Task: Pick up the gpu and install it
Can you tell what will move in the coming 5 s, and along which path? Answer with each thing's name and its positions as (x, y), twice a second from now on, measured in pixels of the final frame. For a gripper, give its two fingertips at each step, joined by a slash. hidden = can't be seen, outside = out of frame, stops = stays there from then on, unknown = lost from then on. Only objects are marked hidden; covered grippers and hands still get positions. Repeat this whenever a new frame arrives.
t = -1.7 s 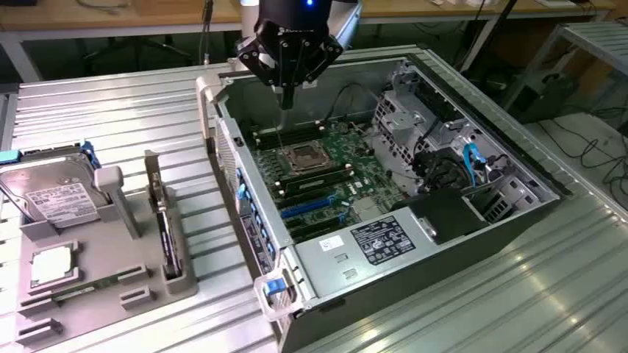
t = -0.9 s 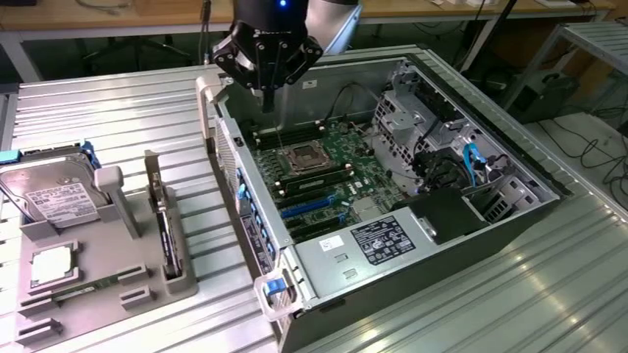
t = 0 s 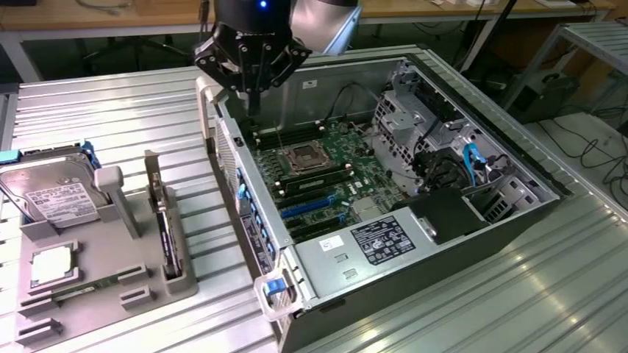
gripper: (252, 111)/(251, 111) (245, 113)/(244, 113) (239, 116)/(239, 116) (235, 119)/(235, 119) (230, 121)/(229, 121) (222, 123)/(222, 123) (211, 126)/(211, 126) (202, 129)/(202, 129) (193, 132)/(192, 132) (180, 135)/(180, 135) (169, 138)/(169, 138)

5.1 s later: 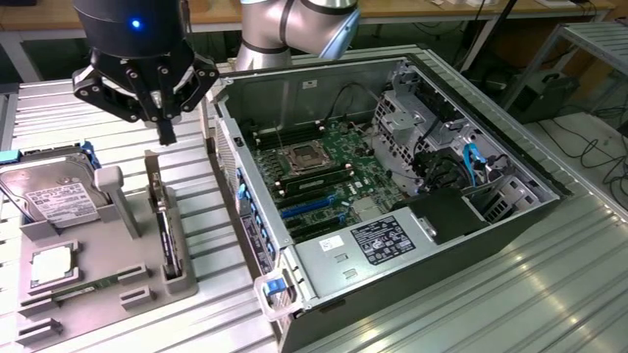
gripper: (167, 138)/(167, 138) (156, 141)/(156, 142) (146, 144)/(146, 144) (146, 144)/(146, 144) (146, 144)/(146, 144) (146, 144)/(146, 144) (147, 144)/(146, 144) (155, 142)/(137, 146) (164, 139)/(127, 147) (169, 137)/(121, 148) (169, 138)/(121, 149)

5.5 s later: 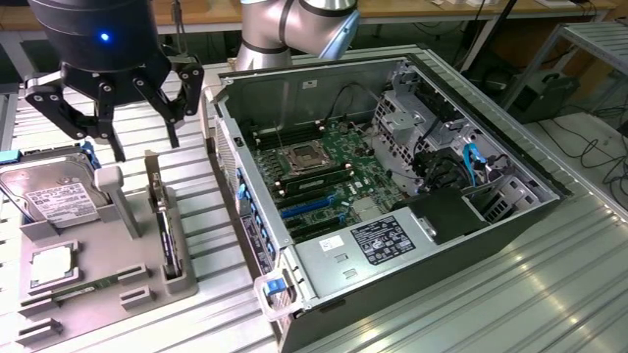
gripper: (170, 143)/(122, 155) (172, 149)/(123, 161) (174, 157)/(125, 170) (176, 166)/(127, 179) (178, 175)/(130, 188) (180, 181)/(132, 195) (181, 185)/(134, 198) (178, 187)/(133, 200) (179, 191)/(134, 203) (180, 197)/(136, 210) (181, 200)/(137, 212)

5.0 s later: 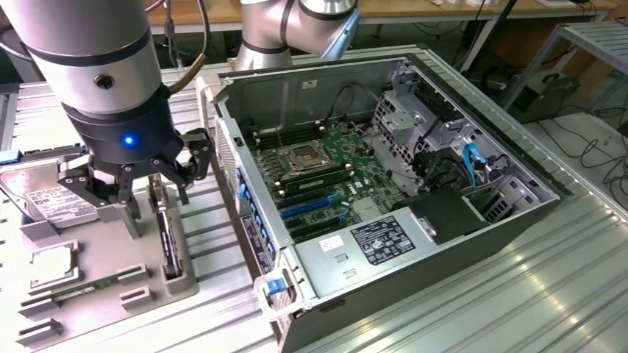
gripper: (181, 200)/(137, 212) (181, 203)/(139, 215) (182, 207)/(140, 219) (181, 210)/(139, 222) (181, 210)/(140, 222) (181, 211)/(139, 223) (180, 212)/(139, 224) (180, 216)/(139, 228) stops

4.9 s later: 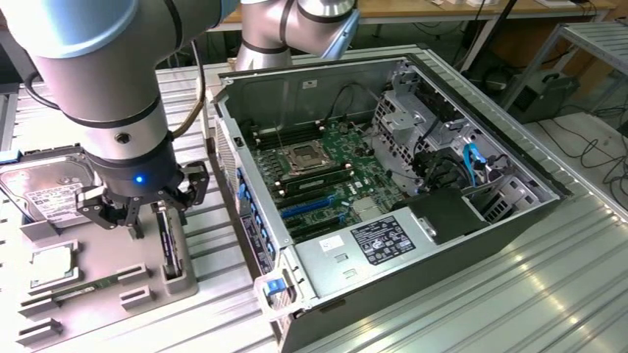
gripper: (180, 221)/(141, 232) (180, 224)/(142, 235) (181, 228)/(143, 239) (180, 232)/(145, 242) (179, 235)/(148, 244) (179, 236)/(149, 244) (177, 237)/(151, 244) (171, 239)/(158, 242) stops

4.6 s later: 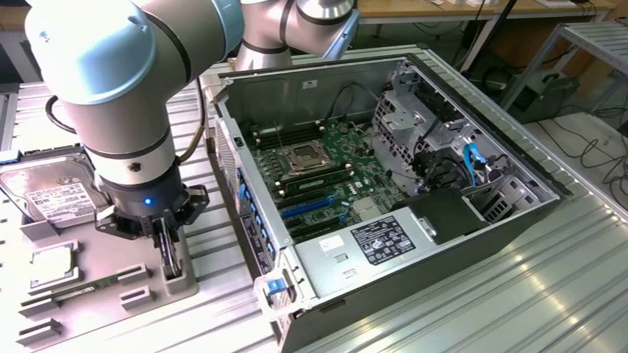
graphics card: (165, 226) (164, 225) (163, 222) (161, 219) (159, 214) (157, 209) (155, 205) (153, 200) (151, 197) (150, 195) (147, 189)
gripper: (171, 239)/(158, 242) (171, 238)/(158, 241) (170, 234)/(156, 238) (168, 231)/(155, 234) (167, 226)/(153, 230) (165, 221)/(151, 225) (163, 216)/(148, 220) (161, 211)/(146, 214) (160, 207)/(145, 211) (160, 208)/(144, 211) (158, 203)/(142, 206)

